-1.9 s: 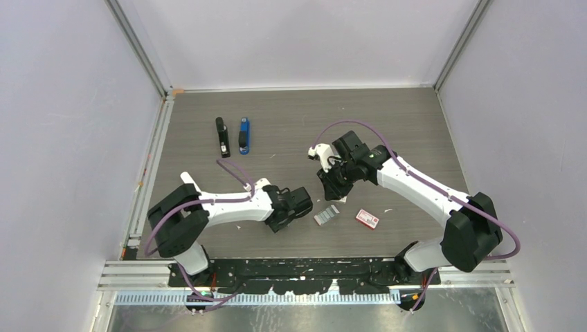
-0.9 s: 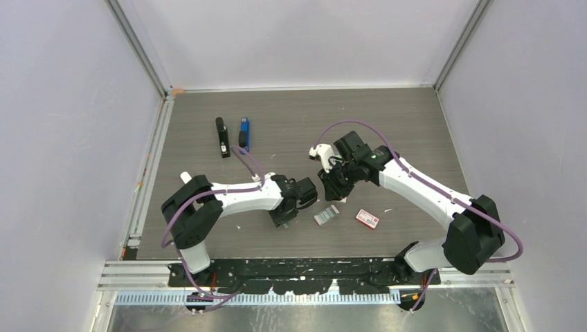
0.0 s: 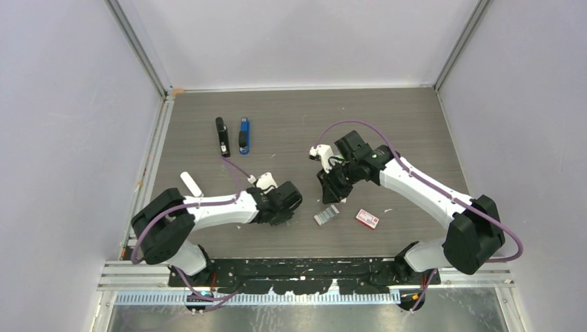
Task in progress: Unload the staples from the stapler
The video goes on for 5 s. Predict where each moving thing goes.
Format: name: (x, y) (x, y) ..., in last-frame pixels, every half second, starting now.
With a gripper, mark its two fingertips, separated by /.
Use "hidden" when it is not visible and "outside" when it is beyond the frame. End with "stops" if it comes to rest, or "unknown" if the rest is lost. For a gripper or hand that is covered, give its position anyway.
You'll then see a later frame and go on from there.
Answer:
small strip of staples: (288, 223) (300, 209) (310, 193) (314, 186) (316, 182) (317, 179) (317, 179) (316, 181) (321, 185) (329, 198) (331, 209)
robot's left gripper: (284, 217)/(287, 216) (299, 201)/(302, 201) (307, 185)/(309, 185) (311, 179)/(312, 179) (313, 174)/(314, 174) (317, 173)/(318, 173) (315, 174)/(316, 174) (311, 173)/(314, 174) (277, 184)/(290, 186) (269, 203)/(287, 206) (272, 208)/(288, 207)
robot's right gripper: (324, 202)/(327, 198) (320, 201)/(324, 194) (321, 191)/(323, 187) (318, 185)/(319, 183) (318, 181)/(317, 179) (317, 181)/(317, 180) (317, 181)/(317, 180) (317, 185)/(317, 184) (323, 191)/(323, 189) (333, 198)/(334, 196) (331, 214)/(333, 211)

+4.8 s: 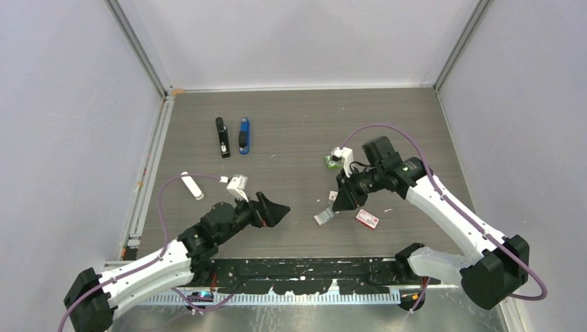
robot's right gripper: (334, 208)/(335, 206) (331, 216)/(333, 213) (329, 216)/(332, 213) (327, 216)/(329, 213) (326, 217)/(328, 214) stops

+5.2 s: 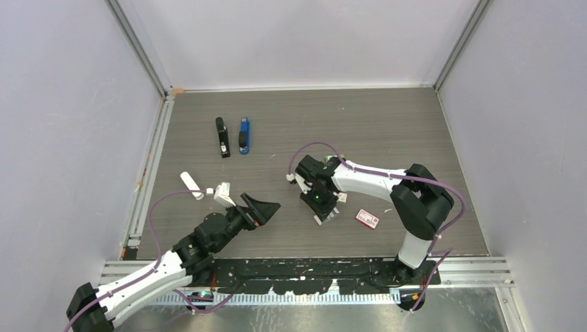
robot's left gripper: (265, 209)/(279, 204) (266, 209)/(279, 204) (281, 211)/(300, 220) (309, 209)/(322, 231) (314, 207)/(327, 226) (316, 209)/(327, 223) (317, 210)/(325, 224) (319, 211)/(325, 225) (320, 213)/(324, 225) (318, 209)/(325, 230) (310, 204)/(322, 230)
robot's right gripper: (322, 219)/(324, 216) (321, 217)/(324, 214) (351, 189)/(357, 183) (361, 192)/(363, 191) (346, 201)/(347, 200) (340, 207)/(342, 206) (338, 211)/(341, 209) (335, 213)/(337, 212) (344, 203)/(349, 199) (364, 230)/(369, 207) (367, 230)/(371, 207)

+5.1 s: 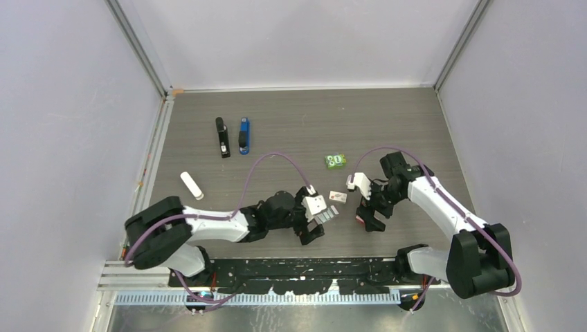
red and white staple box sleeve: (367, 218) (367, 218) (367, 218) (367, 218) (367, 218) (367, 218) (367, 218) (364, 219) (356, 219) (350, 219) (345, 219)
robot's left gripper: (315, 207)/(324, 233) (326, 207)/(332, 227) (330, 209)/(334, 220) (329, 216)/(330, 227) (323, 213)/(327, 234) (298, 207)/(310, 227) (286, 209)/(298, 228) (285, 210)/(297, 228) (284, 212)/(297, 230) (285, 215)/(298, 232) (291, 222)/(302, 241)
robot's right gripper: (367, 229)/(372, 207) (368, 226)/(374, 205) (367, 227)/(373, 206) (370, 232)/(371, 208) (370, 234)/(369, 210) (367, 233)/(368, 209) (365, 226)/(367, 209) (363, 225)/(362, 213) (358, 226)/(354, 215) (349, 223)/(345, 212) (346, 225)/(343, 215)

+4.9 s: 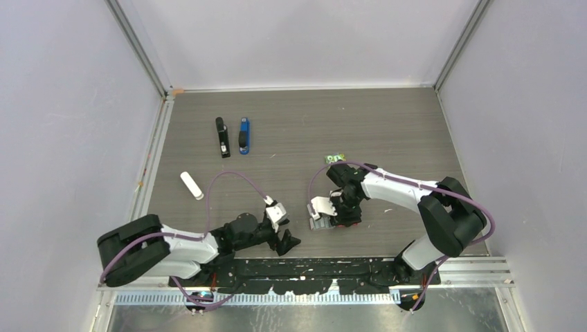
robot's left gripper: (290, 221)/(301, 240) (294, 220)/(304, 239) (302, 220)/(310, 242) (313, 215)/(319, 236) (319, 215)/(324, 231) stops

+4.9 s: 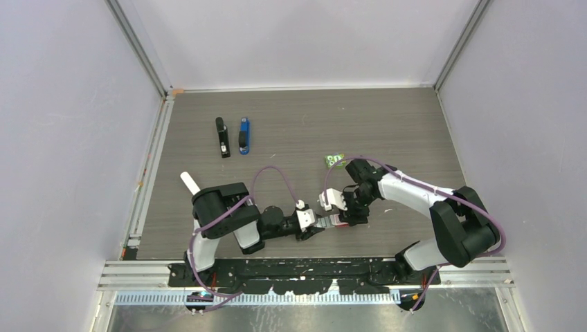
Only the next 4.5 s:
robot's right gripper: (350, 225)/(346, 211) (349, 224)/(346, 212) (348, 226)/(345, 214) (348, 225)/(344, 215) (348, 227)/(344, 215) (347, 226)/(344, 215) (346, 226)/(343, 214) (346, 229)/(341, 212) (361, 209)/(361, 201) (365, 216)/(365, 213)

